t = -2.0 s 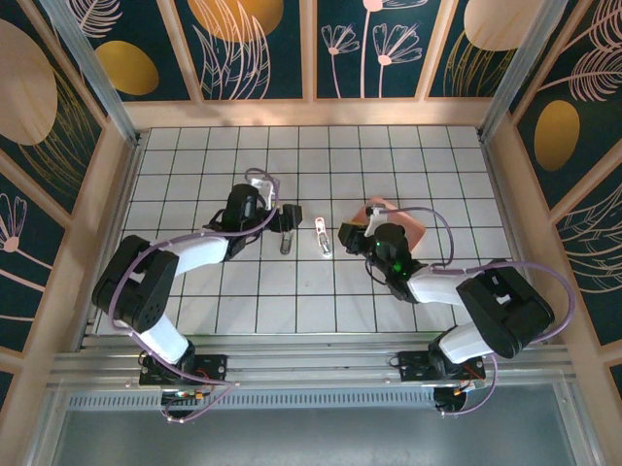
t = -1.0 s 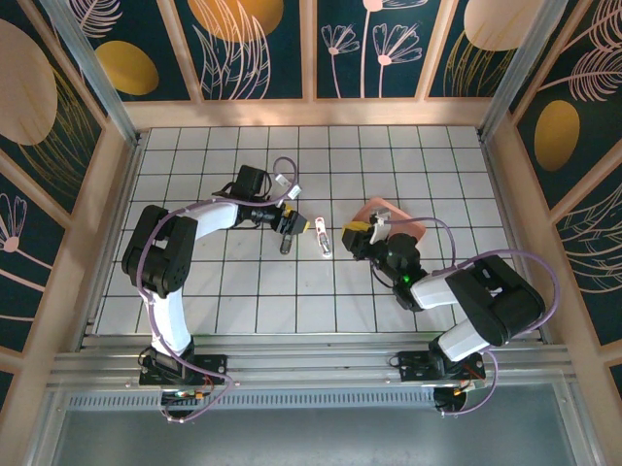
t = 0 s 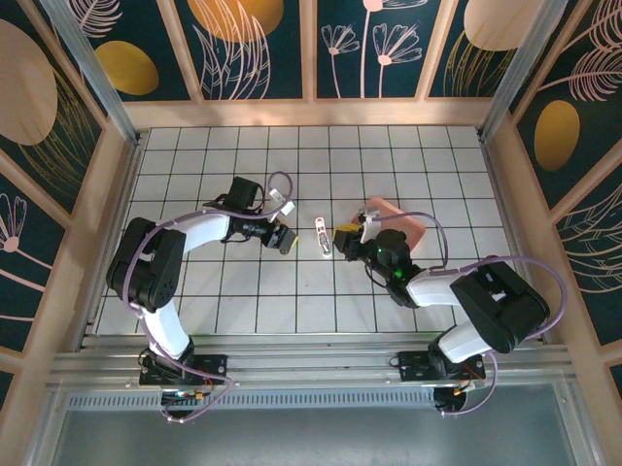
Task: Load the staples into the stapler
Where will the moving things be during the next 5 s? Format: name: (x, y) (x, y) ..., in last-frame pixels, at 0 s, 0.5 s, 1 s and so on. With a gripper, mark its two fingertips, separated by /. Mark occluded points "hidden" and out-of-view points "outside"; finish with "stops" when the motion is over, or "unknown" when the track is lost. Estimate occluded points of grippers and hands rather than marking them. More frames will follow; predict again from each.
robot's left gripper: (288, 231)/(296, 238) (282, 217)/(293, 217) (282, 240)/(292, 239) (275, 247)/(286, 246) (276, 234)/(288, 234) (278, 236)/(286, 236) (284, 241)/(288, 241) (282, 241)/(287, 241) (278, 239)/(288, 240) (289, 210)/(306, 213) (310, 217)/(325, 222)
robot's right gripper: (336, 228)/(342, 226) (337, 226)/(343, 224) (338, 230)/(344, 228) (340, 233)/(346, 231) (343, 235)/(349, 233) (344, 237)/(350, 235) (346, 237)/(352, 235) (349, 239)/(355, 237) (349, 239)/(356, 237) (351, 238)/(358, 236) (358, 242)/(365, 240)

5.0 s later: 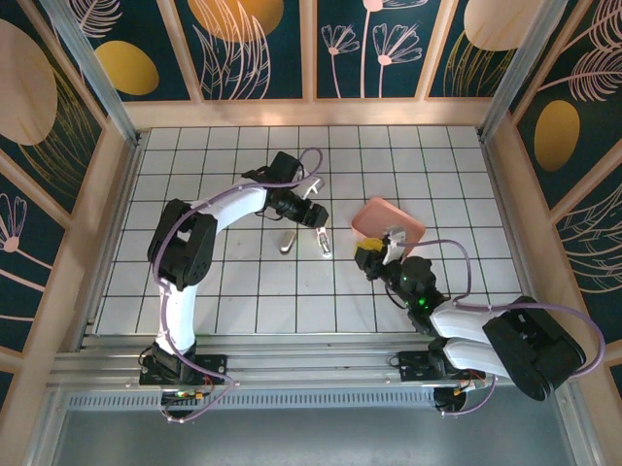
robot's left gripper: (310, 217)/(325, 222) (323, 213)/(336, 219) (329, 222)/(338, 228) (334, 241)/(343, 248) (330, 223)/(345, 227) (323, 220)/(336, 220) (317, 238)/(328, 237) (315, 244)/(326, 244) (316, 246)/(326, 246) (312, 238)/(327, 239) (261, 183)/(295, 188)
robot's right gripper: (358, 242)/(365, 240) (359, 242)/(366, 240) (357, 243)/(364, 242) (356, 247)/(363, 247) (359, 246)/(366, 246) (359, 245)/(366, 245) (361, 246)/(368, 246) (363, 245)/(369, 245) (363, 246)/(370, 246) (364, 247)/(370, 247) (369, 224)/(384, 224)

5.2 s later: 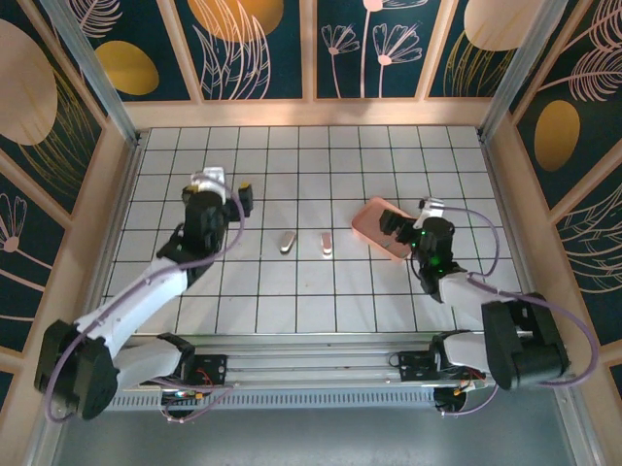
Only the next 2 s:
robot's left gripper: (204, 184)/(242, 184) (175, 223)/(211, 220) (152, 216)/(187, 205) stops
robot's right gripper: (388, 210)/(418, 216) (417, 194)/(447, 202) (418, 209)/(450, 214) stops

